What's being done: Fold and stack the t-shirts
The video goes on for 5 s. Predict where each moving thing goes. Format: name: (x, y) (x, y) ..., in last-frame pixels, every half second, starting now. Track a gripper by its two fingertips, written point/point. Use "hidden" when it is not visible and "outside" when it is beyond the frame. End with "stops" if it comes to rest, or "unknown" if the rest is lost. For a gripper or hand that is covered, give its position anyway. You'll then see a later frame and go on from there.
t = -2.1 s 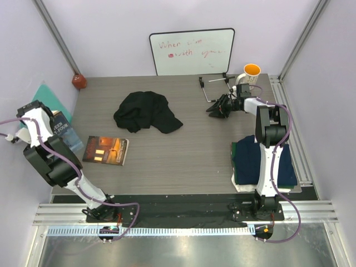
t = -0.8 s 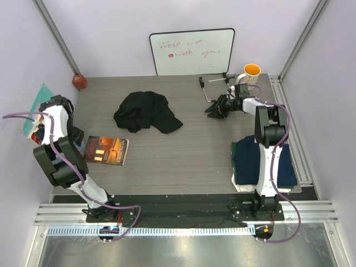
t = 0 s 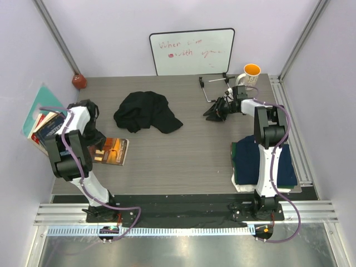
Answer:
black t-shirt: (146, 112) (146, 112) (146, 112) (146, 112) (146, 112) (146, 112) (146, 112) (146, 112) (146, 111) (147, 111) (152, 108)
orange and brown book: (106, 151) (106, 151) (106, 151) (106, 151) (106, 151) (106, 151) (106, 151) (106, 151) (106, 142) (108, 135) (113, 130)
robot's left gripper: (87, 158)/(99, 151) (91, 167)/(106, 159) (99, 174)/(114, 164) (103, 173)/(114, 158) (109, 179)/(113, 162) (112, 180)/(113, 164) (107, 177)/(107, 162) (106, 166)/(105, 151) (114, 150)/(117, 135) (117, 147)/(121, 136) (119, 143)/(121, 140)
robot's right gripper: (204, 115)/(206, 119) (201, 116)/(204, 119) (192, 112)/(195, 114) (189, 108)/(192, 111) (188, 98)/(190, 101) (189, 90)/(191, 94) (184, 85)/(185, 89) stops

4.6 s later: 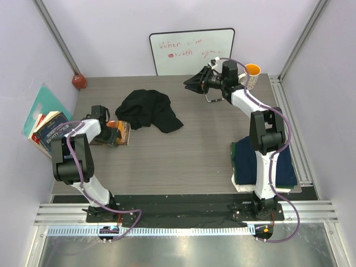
black t-shirt: (148, 110) (154, 107) (161, 104) stops
orange and brown book: (108, 133) (115, 129) (126, 129) (126, 129) (126, 130) (127, 131) (137, 139) (145, 146) (149, 148) stops
robot's left gripper: (118, 145)/(120, 139) (124, 141)/(126, 139) (133, 146)/(134, 145) (108, 120)/(115, 115) (105, 119)/(112, 116) (111, 120)/(117, 117) (122, 122)/(127, 120) (134, 128)/(140, 128) (150, 127)/(158, 127) (128, 123)/(139, 122) (123, 144)/(134, 139)
robot's right gripper: (184, 84)/(185, 87) (184, 85)/(185, 88) (184, 85)/(185, 88) (184, 85)/(185, 88) (184, 87)/(185, 90) (185, 91)/(186, 94) (185, 93)/(186, 96) (180, 98)/(182, 101) (179, 121)/(182, 124) (170, 133)/(175, 136) (168, 136)/(173, 139)

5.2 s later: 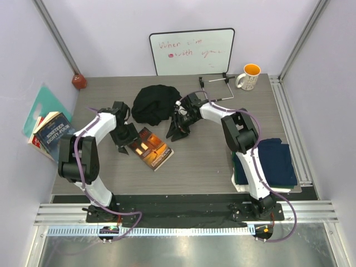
orange and brown book: (150, 149) (145, 152) (144, 153) (141, 154) (145, 154) (149, 153) (153, 152) (139, 146) (124, 138) (114, 128) (111, 118)
robot's left gripper: (129, 153)/(140, 147) (134, 163)/(144, 155) (128, 168)/(138, 160) (129, 169)/(138, 160) (133, 169)/(143, 161) (154, 164)/(159, 156) (154, 160)/(159, 153) (136, 151)/(143, 145) (116, 140)/(124, 135) (109, 128)/(116, 124) (92, 113)/(99, 108)
robot's right gripper: (167, 138)/(171, 141) (156, 149)/(160, 151) (158, 155)/(163, 157) (155, 163)/(160, 164) (154, 168)/(158, 169) (159, 167)/(163, 168) (159, 166)/(164, 168) (170, 157)/(175, 159) (172, 154)/(177, 155) (174, 155)/(179, 156) (176, 154)/(181, 156)

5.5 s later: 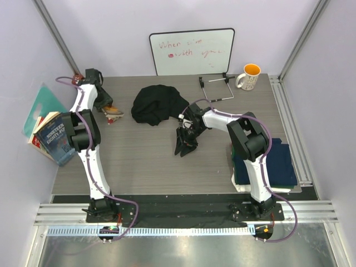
orange and brown book: (110, 110) (104, 102) (109, 91) (105, 98) (106, 97) (102, 91) (105, 97) (107, 97) (107, 97) (105, 95) (105, 91)
robot's left gripper: (103, 111)/(109, 106) (100, 103)/(105, 97) (112, 95)/(115, 89) (101, 100)/(106, 94) (102, 103)/(107, 97) (100, 92)/(103, 85) (99, 102)/(102, 94) (104, 99)/(105, 91) (105, 101)/(105, 93) (102, 97)/(102, 90) (103, 93)/(103, 85)
robot's right gripper: (176, 154)/(181, 156) (176, 154)/(181, 155) (177, 154)/(182, 156) (177, 154)/(182, 156) (179, 157)/(184, 158) (180, 155)/(185, 157) (180, 153)/(185, 154) (181, 152)/(186, 154) stops

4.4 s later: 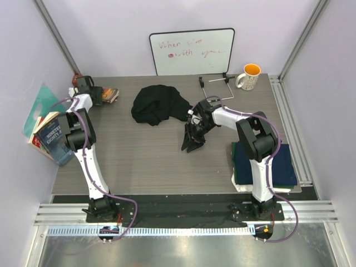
orange and brown book: (105, 95) (105, 91) (104, 97) (101, 100) (97, 100) (95, 99) (100, 95) (104, 90) (105, 85) (105, 87) (102, 92)
blue Nineteen Eighty-Four book: (59, 139) (59, 139) (59, 139) (59, 139) (59, 139) (59, 138) (60, 138) (66, 139) (82, 144) (88, 144) (88, 144)
robot's left gripper: (102, 99)/(102, 91) (103, 92)/(102, 85) (102, 102)/(101, 94) (98, 103)/(98, 95) (86, 101)/(88, 92) (88, 104)/(90, 97) (95, 95)/(95, 93) (102, 90)/(102, 86) (98, 86)/(98, 77) (97, 89)/(98, 79) (80, 83)/(84, 72)

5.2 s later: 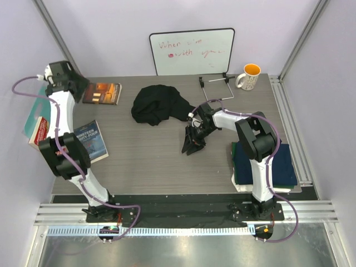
black t-shirt: (161, 105) (161, 105) (161, 105) (161, 105) (161, 105) (161, 105) (161, 105) (161, 105) (166, 105) (171, 105) (175, 106)
robot's left gripper: (81, 95)/(87, 84) (84, 145)/(95, 135) (89, 163)/(100, 153) (85, 159)/(97, 150) (88, 178)/(100, 169) (87, 175)/(98, 166) (84, 166)/(95, 158) (95, 141)/(106, 132) (117, 109)/(126, 101) (141, 109)/(149, 101) (152, 108)/(159, 100)
robot's right gripper: (183, 152)/(187, 154) (182, 151)/(186, 153) (181, 151)/(186, 153) (181, 151)/(186, 153) (181, 151)/(185, 153) (182, 150)/(186, 152) (183, 150)/(187, 151) (182, 142)/(187, 145) (185, 131)/(190, 133) (197, 132)/(203, 135) (203, 129)/(210, 133)

